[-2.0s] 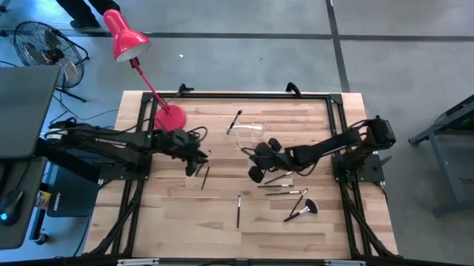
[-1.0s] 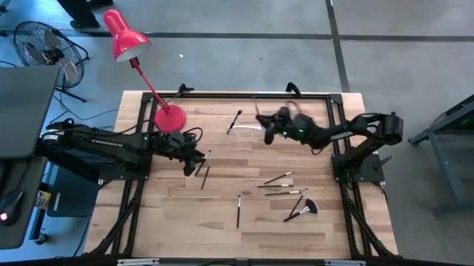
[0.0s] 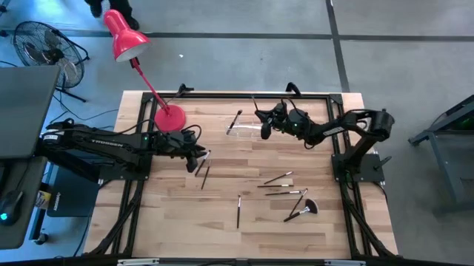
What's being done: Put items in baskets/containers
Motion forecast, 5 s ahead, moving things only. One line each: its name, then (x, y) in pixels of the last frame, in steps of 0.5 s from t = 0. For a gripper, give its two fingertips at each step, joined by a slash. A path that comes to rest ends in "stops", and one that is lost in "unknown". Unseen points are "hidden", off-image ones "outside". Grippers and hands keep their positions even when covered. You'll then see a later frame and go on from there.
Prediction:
thin black makeup brush: (258, 109) (255, 112) (256, 113) (258, 118) (264, 111) hidden hidden (265, 109) (265, 110) (265, 110) (272, 113)
robot's right gripper: (255, 112)/(255, 112) (254, 116)/(254, 116) (255, 117)/(256, 117) (255, 118)/(256, 117) (255, 118)/(256, 117) (254, 109)/(255, 107) (248, 101)/(249, 100) (263, 87)/(263, 87) (263, 105)/(263, 105) (265, 110)/(265, 110) (274, 115)/(275, 115)

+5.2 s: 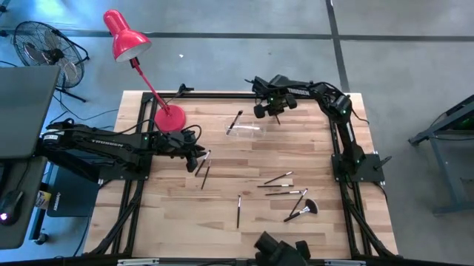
robot's right gripper: (275, 115)/(275, 115) (273, 107)/(273, 106) (272, 106)/(273, 106) (271, 106)/(275, 105) (272, 109)/(276, 107) (273, 111)/(273, 110) (274, 112)/(274, 111) (275, 117)/(275, 117) (274, 118)/(274, 118) (279, 112)/(279, 112) (282, 119)/(283, 118)

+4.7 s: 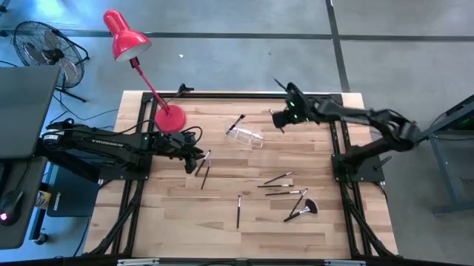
thin black makeup brush: (277, 122) (277, 122) (277, 122) (277, 122) (275, 135) (274, 155) (268, 171) (261, 175) stops
robot's left gripper: (204, 152)/(205, 156) (205, 148)/(207, 151) (206, 147)/(208, 150) (206, 148)/(208, 151) (206, 148)/(208, 151) (206, 148)/(208, 150) (212, 148)/(214, 151) (213, 151)/(215, 154) (229, 163)/(230, 168) (248, 172)/(248, 177) (248, 175)/(248, 179)
robot's right gripper: (281, 118)/(281, 118) (285, 123)/(288, 121) (278, 128)/(282, 125) (283, 132)/(283, 132) (293, 145)/(293, 145) (289, 165)/(290, 165) (267, 169)/(267, 169) (264, 167)/(264, 167) (265, 171)/(265, 171) (269, 176)/(269, 176) (270, 175)/(270, 175)

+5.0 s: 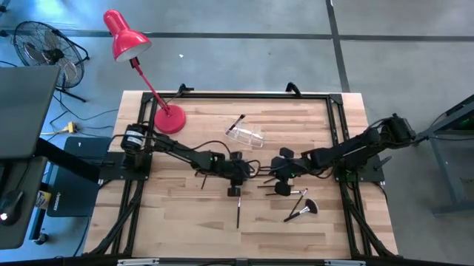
robot's right gripper: (270, 175)/(270, 175) (270, 175)/(270, 175) (270, 175)/(270, 175) (270, 175)/(270, 175) (268, 175)/(268, 175) (267, 176)/(267, 172) (269, 181)/(269, 175) (268, 183)/(268, 177) (260, 183)/(259, 177) (262, 183)/(261, 177) (262, 183)/(262, 182)

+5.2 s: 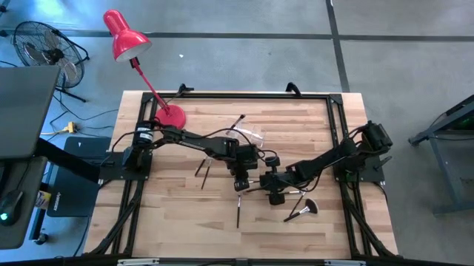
thin black makeup brush: (260, 181) (260, 180) (260, 175) (262, 160) (258, 134) (258, 118) (258, 119) (258, 120) (260, 115) (258, 111) (256, 115)
robot's left gripper: (247, 183)/(247, 183) (248, 181)/(248, 185) (238, 160)/(238, 165) (217, 161)/(218, 165) (217, 159)/(217, 163) (217, 153)/(218, 156) stops
robot's right gripper: (262, 183)/(262, 182) (263, 184)/(263, 183) (261, 177)/(262, 176) (261, 160)/(261, 160) (249, 131)/(249, 131) (256, 122)/(256, 122) (256, 123)/(257, 123) (256, 124)/(256, 124) (259, 117)/(259, 117) (256, 115)/(256, 114) (254, 117)/(254, 117)

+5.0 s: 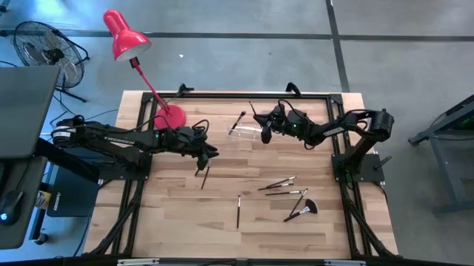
thin black makeup brush: (256, 115) (253, 110) (258, 119) (264, 128) stops
robot's left gripper: (218, 150)/(219, 154) (218, 150)/(219, 154) (218, 151)/(219, 154) (217, 150)/(219, 154) (217, 150)/(219, 154) (220, 152)/(221, 158) (220, 155)/(222, 163) (222, 152)/(227, 161) (212, 162)/(219, 169) (195, 159)/(203, 163) (198, 161)/(204, 165)
robot's right gripper: (254, 117)/(254, 117) (251, 114)/(251, 114) (255, 121)/(255, 120) (256, 122)/(258, 120) (256, 120)/(256, 119) (264, 143)/(264, 143) (278, 166)/(278, 166) (290, 175)/(290, 175) (291, 178)/(291, 178) (284, 170)/(284, 170) (283, 166)/(283, 165)

